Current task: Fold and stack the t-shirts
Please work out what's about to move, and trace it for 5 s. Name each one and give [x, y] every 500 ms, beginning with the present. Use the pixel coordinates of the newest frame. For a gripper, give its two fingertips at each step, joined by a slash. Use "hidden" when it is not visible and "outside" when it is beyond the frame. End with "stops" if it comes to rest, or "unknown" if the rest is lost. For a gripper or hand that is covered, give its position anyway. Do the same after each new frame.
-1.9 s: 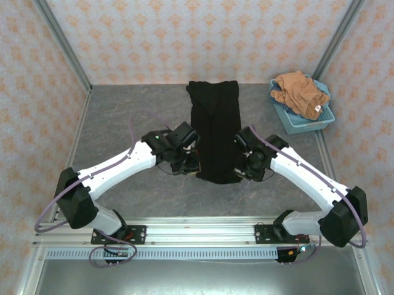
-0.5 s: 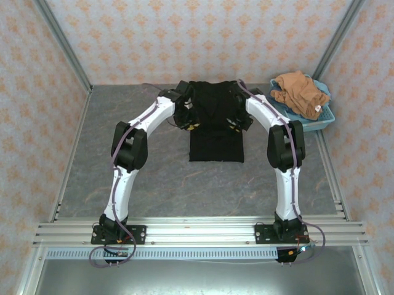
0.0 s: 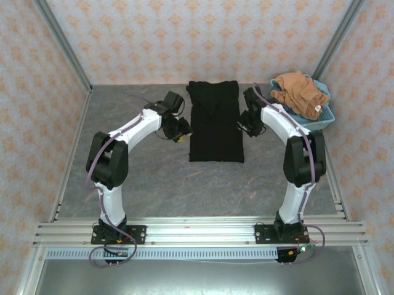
black floral t-shirt: [215, 121] [215, 121] [215, 121] [215, 121] [215, 121] [212, 141] [210, 154] [209, 148] [207, 150] [205, 145] [204, 140]
robot's left gripper: [184, 138]/[189, 134] [185, 162]/[193, 157] [189, 160]/[193, 158] [196, 153]/[196, 153] [190, 158]/[190, 157] [185, 178]/[185, 178] [185, 185]/[185, 185] [184, 157]/[184, 157] [185, 140]/[185, 140] [192, 112]/[193, 111] [174, 130]/[185, 122]
robot's right gripper: [241, 129]/[246, 132] [242, 151]/[251, 157] [238, 153]/[247, 160] [235, 157]/[242, 162] [240, 159]/[240, 159] [239, 175]/[239, 175] [244, 183]/[244, 183] [244, 153]/[244, 154] [234, 143]/[234, 143] [232, 123]/[235, 127] [240, 121]/[250, 131]

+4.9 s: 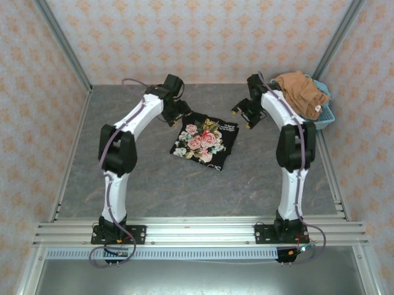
black floral t-shirt: [204, 140] [204, 140] [204, 140] [204, 140] [188, 132] [166, 124] [139, 117] [117, 111] [116, 108] stops
robot's left gripper: [177, 121]/[188, 114] [187, 164]/[195, 154] [218, 138]/[228, 134] [218, 146]/[230, 148] [214, 146]/[218, 147] [170, 125]/[173, 125] [131, 116]/[136, 115] [114, 128]/[125, 117] [108, 135]/[115, 125] [106, 130]/[114, 119] [105, 121]/[121, 103]
robot's right gripper: [236, 115]/[246, 125] [236, 142]/[247, 152] [248, 140]/[260, 152] [268, 134]/[279, 149] [267, 139]/[278, 154] [268, 142]/[278, 157] [264, 145]/[275, 158] [258, 145]/[269, 158] [255, 142]/[266, 155] [255, 140]/[265, 153] [249, 105]/[260, 123]

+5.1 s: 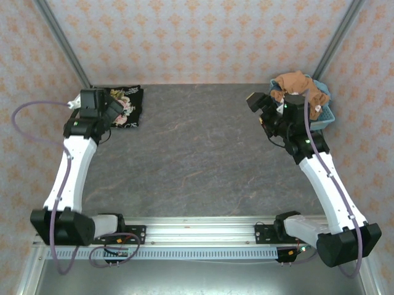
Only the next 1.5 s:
robot's left gripper: [97, 125]/[114, 106] [97, 159]/[119, 148] [110, 145]/[131, 140] [113, 142]/[134, 138]
robot's right gripper: [250, 100]/[261, 117] [278, 131]/[298, 145] [277, 142]/[297, 151] [273, 136]/[293, 143]

